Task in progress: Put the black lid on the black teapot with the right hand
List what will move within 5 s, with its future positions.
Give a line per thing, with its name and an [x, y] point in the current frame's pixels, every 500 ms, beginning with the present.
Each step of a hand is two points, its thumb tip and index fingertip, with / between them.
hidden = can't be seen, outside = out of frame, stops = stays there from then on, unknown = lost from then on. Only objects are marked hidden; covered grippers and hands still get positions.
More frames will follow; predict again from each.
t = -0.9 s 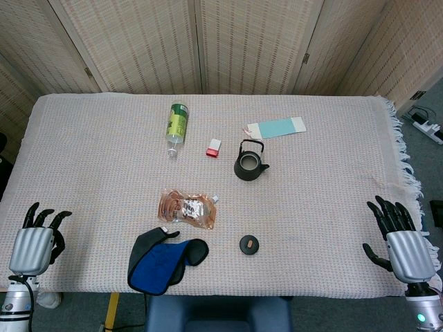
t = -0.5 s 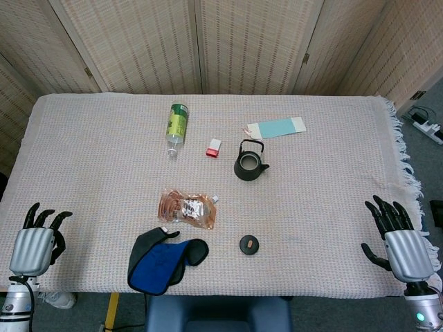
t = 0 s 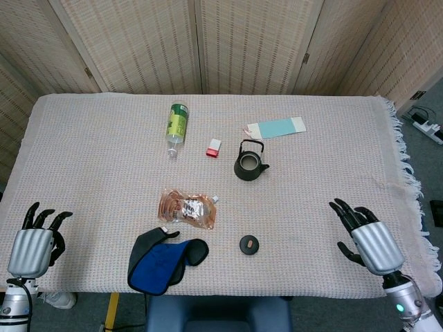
black teapot lid: [249, 245] [249, 245] [249, 245] [249, 245] [250, 246] [251, 246] [252, 239] [252, 214] [251, 176] [250, 160] [249, 161]
right hand: [338, 243]/[330, 203] [294, 257]/[269, 224] [272, 259]/[245, 234] [260, 253]/[239, 237] [254, 250]/[239, 240] [253, 250]/[238, 240] [253, 244]/[239, 232] [253, 219]/[240, 205] [253, 184]/[242, 171] [251, 165]/[242, 154] [249, 162]/[240, 150]

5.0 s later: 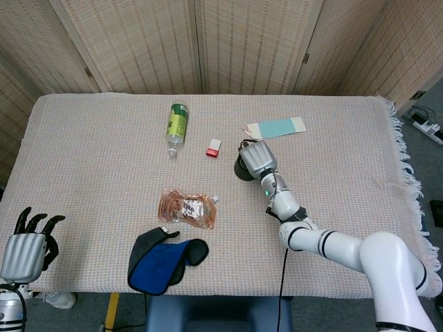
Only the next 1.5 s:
right hand: [249, 162]/[240, 150] [251, 166]/[242, 148] [277, 182]/[266, 158] [336, 214]/[329, 188]

